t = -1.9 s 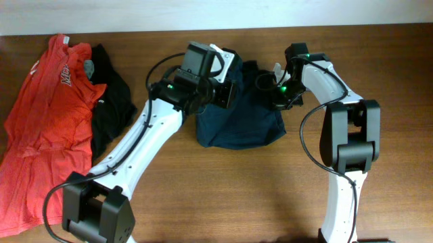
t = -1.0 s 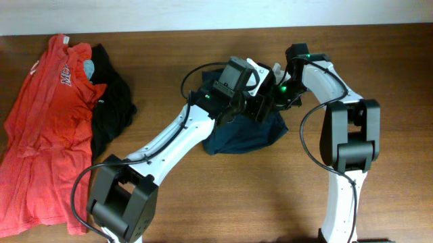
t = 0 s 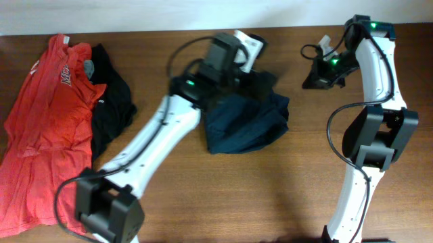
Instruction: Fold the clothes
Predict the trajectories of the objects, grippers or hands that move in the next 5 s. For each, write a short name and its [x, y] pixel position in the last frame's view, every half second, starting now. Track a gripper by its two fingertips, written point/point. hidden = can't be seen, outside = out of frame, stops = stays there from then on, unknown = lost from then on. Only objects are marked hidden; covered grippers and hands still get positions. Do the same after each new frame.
navy blue garment: [244, 110] [244, 109] [244, 109] [245, 110] [246, 111] [246, 107] [246, 103] [243, 100] stops
robot's left gripper: [244, 66]/[274, 79] [166, 68]/[197, 67] [158, 69]/[189, 67] [158, 69]/[189, 67] [158, 69]/[189, 67] [158, 69]/[189, 67] [158, 69]/[189, 67] [160, 69]/[191, 69] [167, 69]/[199, 72] stops
robot's right gripper: [303, 87]/[304, 87] [270, 98]/[279, 100] [266, 122]/[274, 122] [278, 127]/[284, 127] [282, 98]/[301, 103] [280, 105]/[281, 105] [276, 77]/[277, 77] [248, 59]/[248, 59] [252, 62]/[269, 63] [270, 76]/[292, 82] [261, 98]/[282, 102]

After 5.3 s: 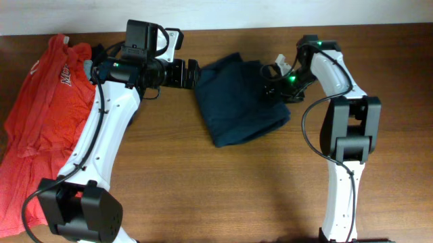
navy blue garment: [241, 101] [233, 98] [252, 87] [319, 77] [372, 85] [374, 85] [367, 84] [364, 84] [364, 81] [365, 79] [365, 78]
robot's left gripper: [167, 70]/[199, 73] [167, 71]/[198, 74] [167, 71]/[198, 74] [166, 70]/[198, 73] [166, 68]/[197, 71] [165, 68]/[196, 71] [164, 68]/[196, 71] [164, 68]/[196, 71] [164, 68]/[196, 71] [162, 67]/[194, 70] [157, 63]/[190, 66]
robot's right gripper: [259, 100]/[277, 103] [249, 104]/[249, 104] [281, 84]/[281, 85] [351, 87]/[351, 88] [401, 119]/[401, 119] [377, 114]/[377, 115] [366, 114]/[366, 114] [359, 114]/[359, 114] [357, 112]/[358, 115] [359, 93]/[376, 117] [357, 52]/[380, 76]

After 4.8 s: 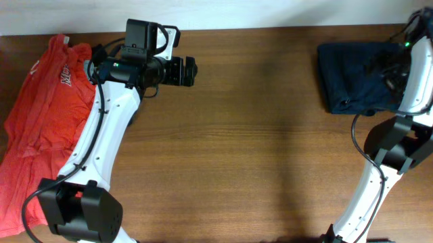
robot's left gripper: [162, 66]/[194, 69] [154, 62]/[187, 65] [153, 62]/[187, 65] [153, 62]/[187, 65] [153, 62]/[187, 65] [153, 62]/[186, 65] [153, 62]/[186, 65] [153, 62]/[186, 65] [153, 62]/[186, 65] [148, 61]/[183, 63] [121, 73]/[160, 73]
robot's right gripper: [365, 72]/[386, 97] [354, 31]/[382, 42] [303, 42]/[338, 31] [296, 44]/[331, 32] [301, 26]/[352, 2] [305, 114]/[345, 103] [292, 153]/[326, 144] stops

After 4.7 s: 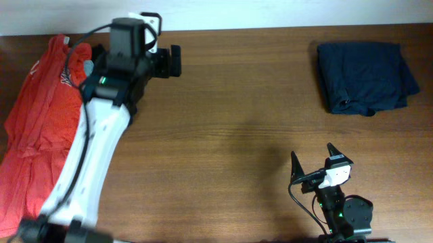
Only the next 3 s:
robot's left gripper: [137, 49]/[175, 51] [115, 99]/[153, 99] [114, 144]/[151, 143] [115, 155]/[150, 153] [110, 155]/[147, 153] stops

